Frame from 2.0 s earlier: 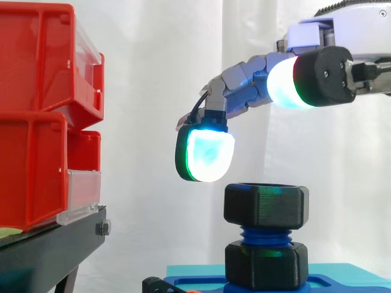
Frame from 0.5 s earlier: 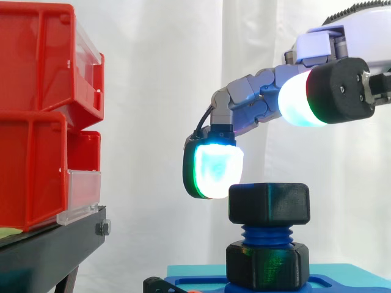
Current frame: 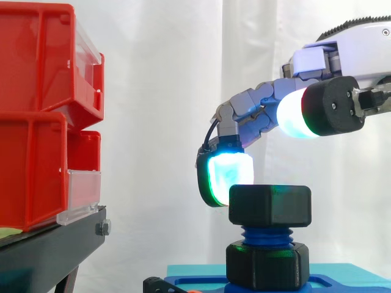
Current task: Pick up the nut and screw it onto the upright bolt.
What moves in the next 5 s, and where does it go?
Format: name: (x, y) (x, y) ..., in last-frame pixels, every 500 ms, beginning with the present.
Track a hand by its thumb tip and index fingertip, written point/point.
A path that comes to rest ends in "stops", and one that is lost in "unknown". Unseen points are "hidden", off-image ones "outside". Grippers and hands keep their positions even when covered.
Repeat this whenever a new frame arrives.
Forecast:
black hex nut: (270, 206) (266, 211) (266, 211) (266, 211) (266, 211) (266, 211) (267, 211) (270, 211) (268, 213) stops
five-fingered robot hand: (279, 116)/(233, 202) (283, 125)/(286, 197) (281, 97)/(245, 183) (278, 69)/(205, 170) (278, 50)/(174, 163) (281, 68)/(185, 184) (283, 83)/(199, 198) (280, 96)/(217, 203) (279, 105)/(259, 197) (275, 74)/(264, 171) (269, 54)/(225, 160)

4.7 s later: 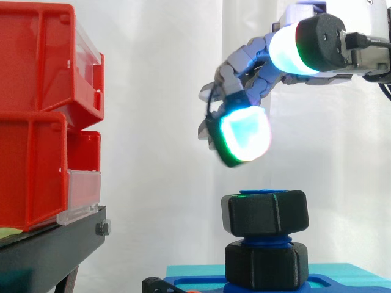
five-fingered robot hand: (272, 52)/(254, 156) (267, 56)/(206, 163) (268, 76)/(171, 185) (276, 98)/(188, 206) (279, 109)/(203, 212) (282, 114)/(221, 207) (285, 112)/(247, 195) (285, 98)/(253, 179) (271, 91)/(203, 180) (272, 114)/(182, 207) (279, 132)/(189, 225)

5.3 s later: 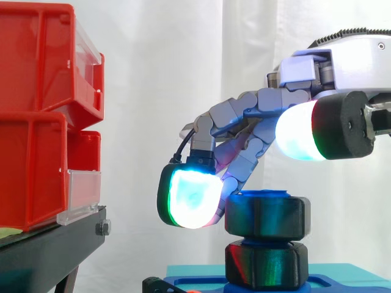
five-fingered robot hand: (278, 133)/(192, 225) (277, 133)/(210, 222) (276, 133)/(228, 220) (274, 133)/(247, 218) (269, 85)/(242, 176) (259, 88)/(197, 176) (267, 111)/(176, 201) (287, 131)/(182, 231) (302, 138)/(188, 232) (302, 143)/(190, 223) (301, 148)/(214, 218)

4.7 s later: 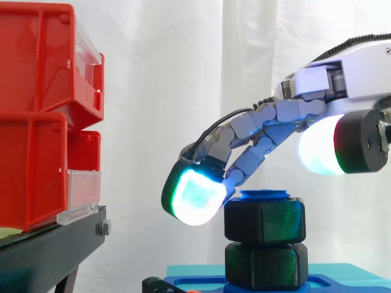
five-fingered robot hand: (301, 148)/(192, 222) (300, 148)/(228, 216) (300, 147)/(264, 211) (297, 124)/(268, 195) (292, 91)/(221, 176) (278, 78)/(189, 171) (268, 92)/(187, 188) (271, 109)/(195, 206) (280, 131)/(213, 214) (283, 146)/(248, 209) (281, 125)/(268, 191)

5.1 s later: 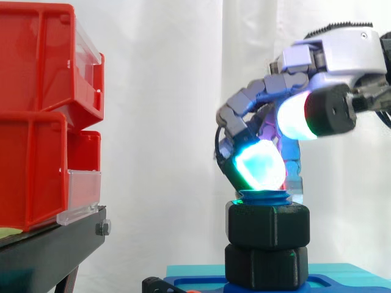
five-fingered robot hand: (280, 119)/(271, 187) (279, 76)/(231, 170) (280, 65)/(211, 172) (280, 53)/(191, 174) (285, 51)/(185, 181) (292, 55)/(188, 190) (293, 57)/(189, 194) (288, 66)/(191, 198) (285, 78)/(194, 204) (284, 91)/(198, 211) (283, 102)/(204, 216)

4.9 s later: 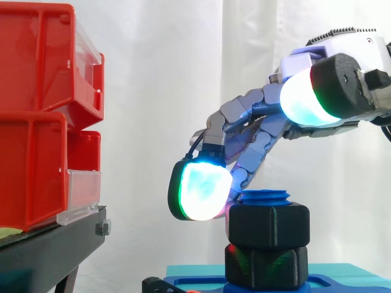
five-fingered robot hand: (283, 101)/(202, 217) (285, 104)/(216, 214) (288, 111)/(231, 213) (292, 119)/(243, 215) (300, 123)/(276, 212) (296, 80)/(276, 176) (284, 83)/(226, 192) (283, 96)/(211, 205) (287, 108)/(208, 213) (290, 120)/(204, 222) (291, 131)/(215, 226)

